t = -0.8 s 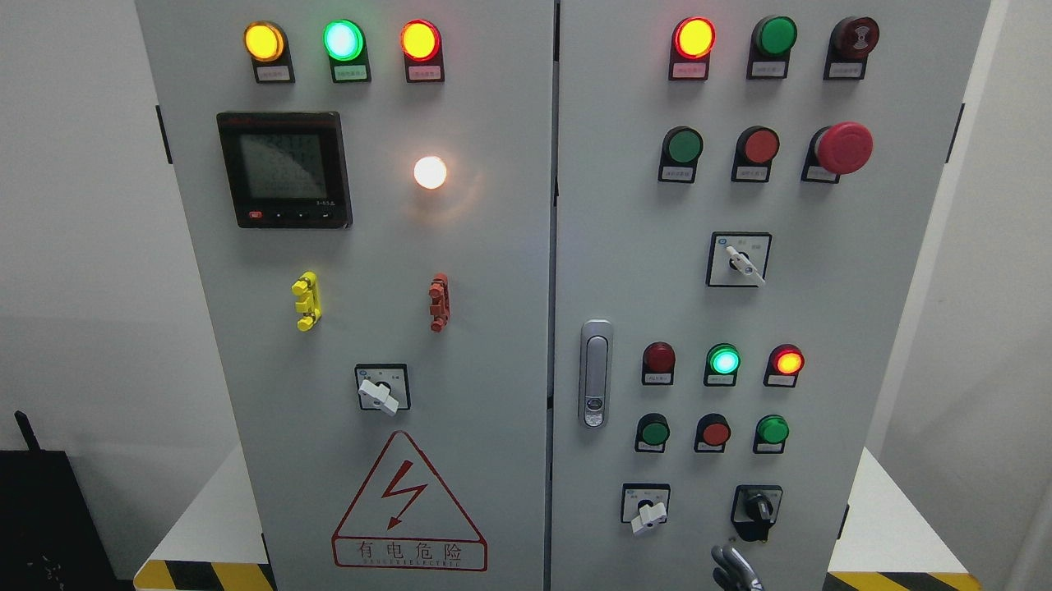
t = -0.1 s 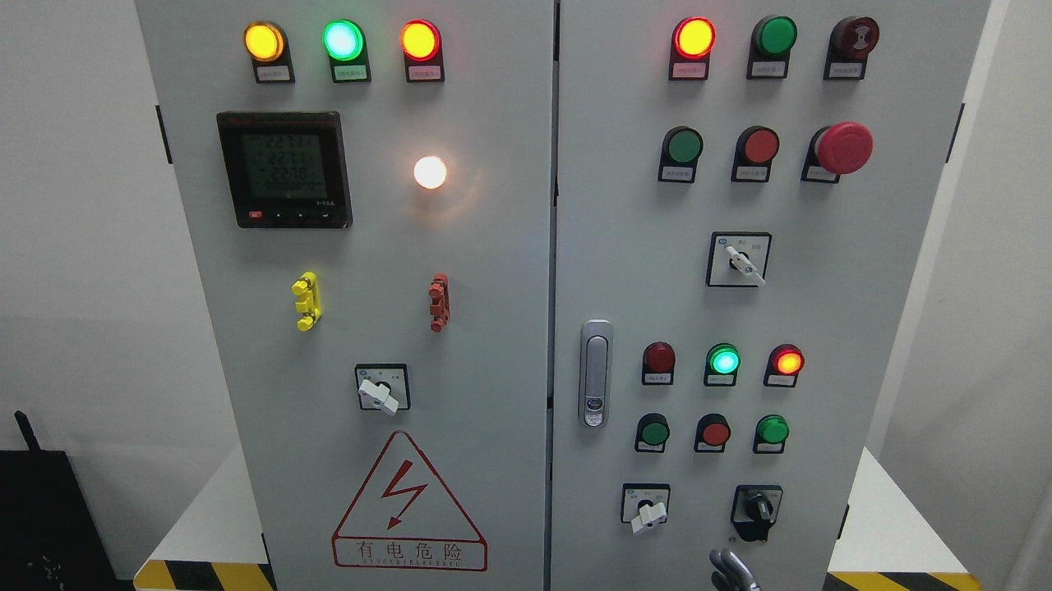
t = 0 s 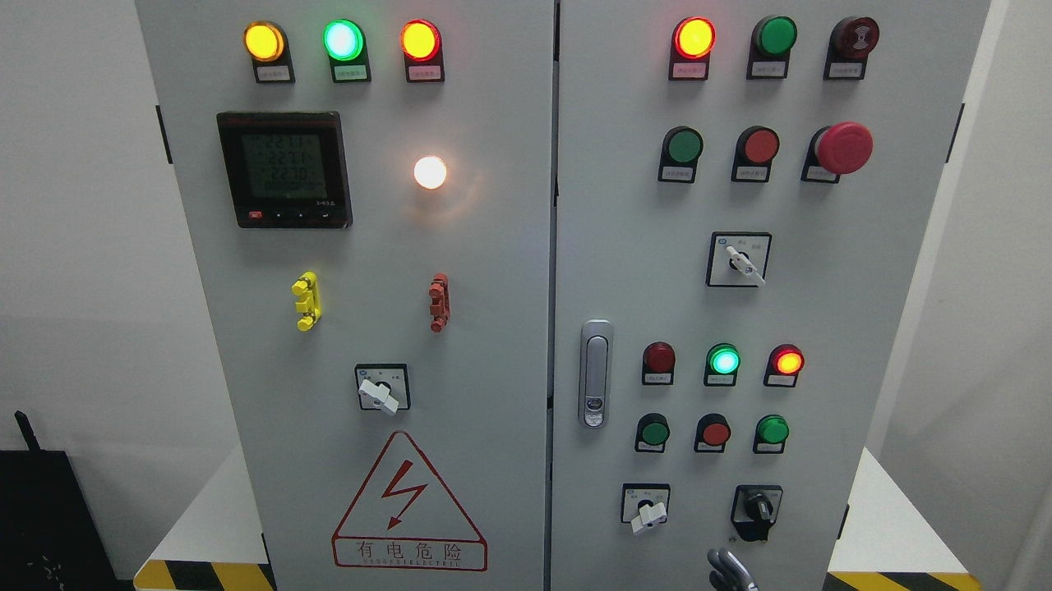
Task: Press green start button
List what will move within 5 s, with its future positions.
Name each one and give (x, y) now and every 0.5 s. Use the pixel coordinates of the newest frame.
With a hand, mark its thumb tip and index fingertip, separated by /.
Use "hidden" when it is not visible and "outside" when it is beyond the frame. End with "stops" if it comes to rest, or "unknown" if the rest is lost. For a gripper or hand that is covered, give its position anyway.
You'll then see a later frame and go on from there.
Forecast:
robot hand: (705, 589)/(712, 553) (699, 589)/(712, 537) (682, 589)/(713, 515) (670, 579)/(704, 497) (659, 566)/(695, 478) (647, 551)/(684, 460) (639, 525)/(669, 444) (636, 524)/(665, 438) (634, 524)/(661, 435) (630, 521)/(658, 433) (628, 519)/(655, 429)

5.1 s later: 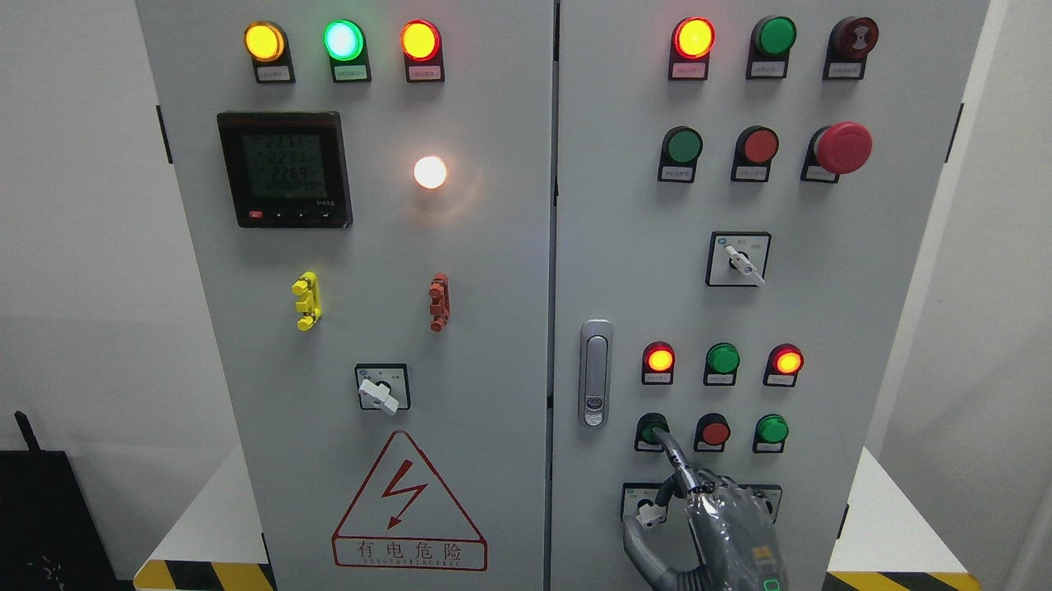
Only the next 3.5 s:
robot hand: (628, 519)/(654, 428) (628, 517)/(654, 428) (630, 517)/(656, 432) (641, 523)/(666, 441) (660, 528)/(685, 451) (682, 532)/(710, 458) (689, 548)/(703, 470) (695, 561)/(697, 479)

